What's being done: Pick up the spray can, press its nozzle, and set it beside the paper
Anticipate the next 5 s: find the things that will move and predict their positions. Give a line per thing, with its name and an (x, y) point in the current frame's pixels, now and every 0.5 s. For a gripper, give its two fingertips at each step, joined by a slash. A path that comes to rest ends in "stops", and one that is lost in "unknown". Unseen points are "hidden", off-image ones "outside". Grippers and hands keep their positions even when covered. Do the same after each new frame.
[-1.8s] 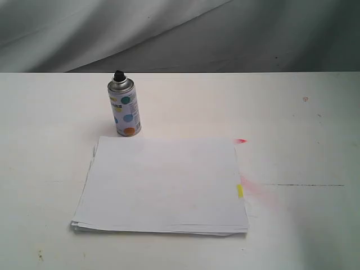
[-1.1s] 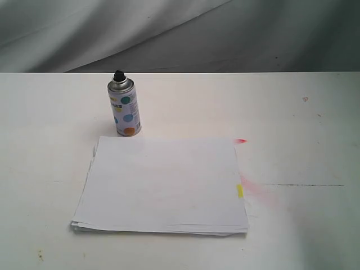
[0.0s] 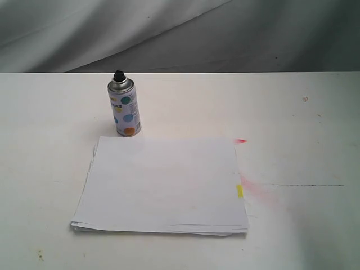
robot's left gripper: outside outside (28, 98)/(29, 98) (96, 97)/(96, 97) (111, 121)/(112, 121) (91, 116)/(133, 119) (91, 111)/(133, 114) (112, 104)/(150, 111) (114, 99)/(151, 105) (107, 96)/(144, 101) (114, 96)/(139, 100)

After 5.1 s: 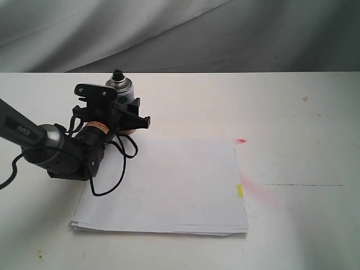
spray can with colored dots: (122, 104) (115, 94) (99, 74) (84, 55) (100, 97) (118, 120) (123, 125) stops
robot's left gripper: (114, 97)/(139, 101) (113, 73)/(140, 81) (94, 40)/(125, 57) (82, 41)/(112, 65) (96, 81)/(120, 111) (121, 103)/(139, 133) (124, 112)/(140, 141) stops

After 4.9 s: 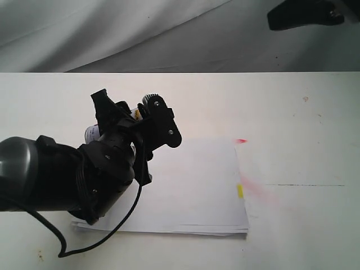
spray can with colored dots: (123, 125) (123, 125) (123, 125) (124, 126) (124, 126) (124, 126) (116, 131) (110, 134) (119, 131) (122, 127) (102, 110)
robot's left gripper: (124, 112)/(140, 141) (124, 112)/(140, 141) (124, 112)/(140, 141) (124, 112)/(140, 141) (126, 113)/(141, 142) (126, 113)/(141, 142) (117, 118)/(133, 146) (117, 119)/(132, 147) (123, 116)/(138, 145) (128, 114)/(142, 144) (107, 101)/(131, 126)
robot's right gripper: outside (335, 87)/(335, 87) (283, 107)/(283, 107) (276, 105)/(276, 105) (274, 102)/(274, 102) (274, 102)/(274, 102) (251, 111)/(251, 111) (245, 112)/(245, 112) (256, 110)/(256, 110) (308, 97)/(308, 97) (308, 97)/(308, 97)

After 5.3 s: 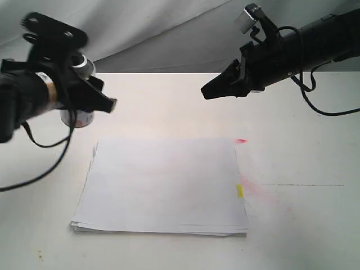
spray can with colored dots: (79, 92) (45, 83) (43, 108) (56, 124) (59, 118) (59, 123) (58, 127) (58, 134) (57, 136) stops
robot's left gripper: (67, 72)/(102, 86) (18, 56)/(53, 57) (32, 96)/(64, 100) (44, 111)/(73, 115) (49, 108)/(77, 112) (47, 109)/(76, 110) (45, 115)/(74, 116) (45, 120)/(74, 121) (45, 123)/(74, 125) (37, 124)/(83, 126) (21, 72)/(73, 76)
robot's right gripper: (307, 98)/(307, 98) (305, 99)/(305, 99) (329, 56)/(329, 56) (342, 38)/(342, 38) (342, 38)/(342, 38) (342, 39)/(342, 39) (342, 41)/(342, 41) (342, 41)/(342, 41) (342, 41)/(342, 41) (342, 41)/(342, 41) outside

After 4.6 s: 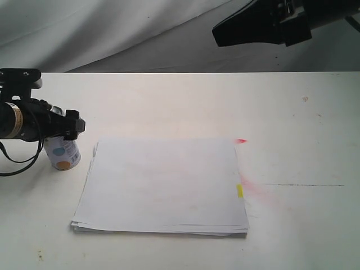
robot's left gripper: (36, 120)/(83, 123) outside/(54, 52) outside outside outside outside (6, 202)/(6, 202) (7, 204)/(7, 204) (7, 204)/(7, 204) (7, 204)/(7, 204) outside
robot's right gripper: (343, 41)/(343, 41) outside outside outside stops

